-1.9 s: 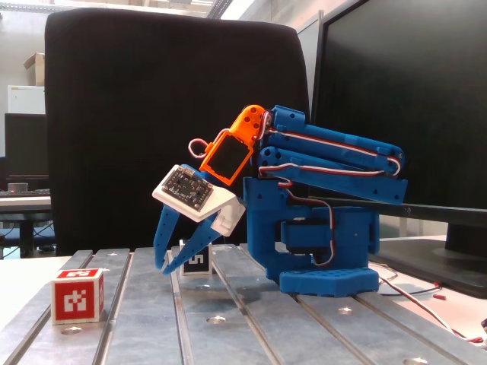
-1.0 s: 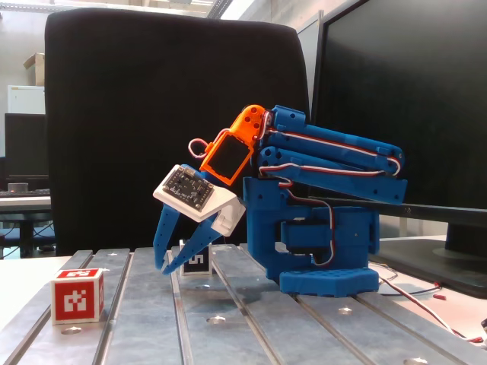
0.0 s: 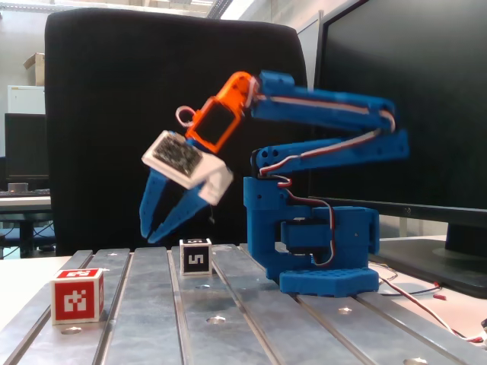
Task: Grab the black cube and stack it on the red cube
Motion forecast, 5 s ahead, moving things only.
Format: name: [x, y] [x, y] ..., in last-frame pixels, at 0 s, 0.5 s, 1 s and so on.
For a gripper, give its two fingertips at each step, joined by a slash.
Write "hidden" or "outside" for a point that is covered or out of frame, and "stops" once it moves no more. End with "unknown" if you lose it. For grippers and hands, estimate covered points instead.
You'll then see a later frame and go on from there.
gripper: [144, 235]/[144, 235] [146, 218]/[146, 218] [166, 220]/[166, 220] [186, 225]/[186, 225] [205, 230]/[205, 230] [207, 236]/[184, 237] [209, 238]/[167, 242] [206, 240]/[164, 244] [206, 252]/[164, 255] [205, 257]/[163, 261] [203, 257]/[161, 260]

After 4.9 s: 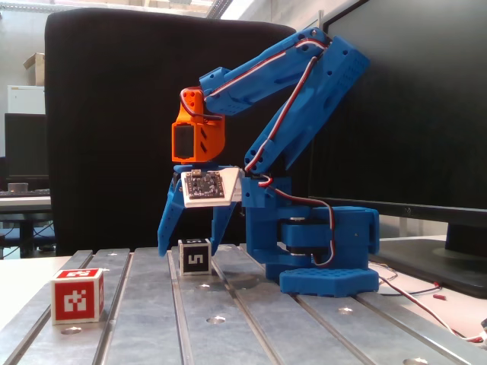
gripper: [203, 257]/[161, 260] [213, 265]/[171, 273] [208, 260]/[165, 266] [208, 260]/[171, 265] [208, 261]/[177, 265] [208, 261]/[177, 265] [203, 251]/[172, 255] [206, 256]/[175, 260] [206, 260]/[175, 265] stops

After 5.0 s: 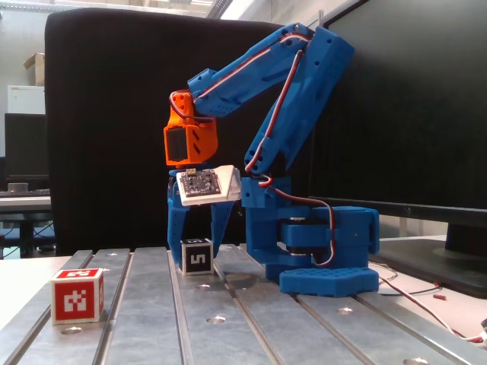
black cube: [196, 257] [196, 257] [169, 233] [143, 222] [117, 226] [123, 252] [110, 227] [100, 232] [86, 235] [75, 236] [75, 244]
gripper: [206, 260]/[179, 264] [206, 260]/[179, 264] [190, 242]/[163, 245] [160, 227]/[131, 228] [137, 237]/[108, 238] [140, 258]/[116, 264] [129, 237]/[104, 242] [123, 242]/[107, 249] [102, 244]/[85, 252] [100, 244]/[82, 252] [102, 254]/[85, 264]

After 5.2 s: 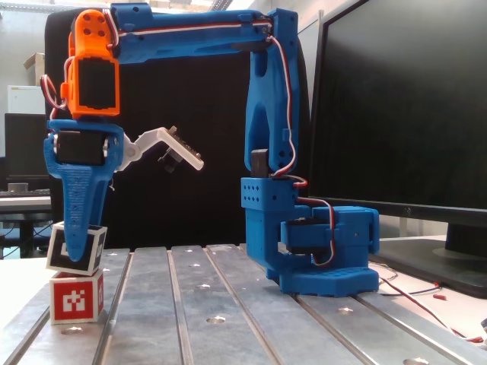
gripper: [102, 254]/[85, 264] [101, 256]/[84, 266] [97, 257]/[75, 269] [93, 231]/[57, 245] [95, 186]/[45, 188] [97, 203]/[30, 204] [90, 223]/[74, 221] [111, 228]/[101, 224] [134, 233]/[125, 228] [137, 236]/[129, 229] [144, 256]/[136, 249]

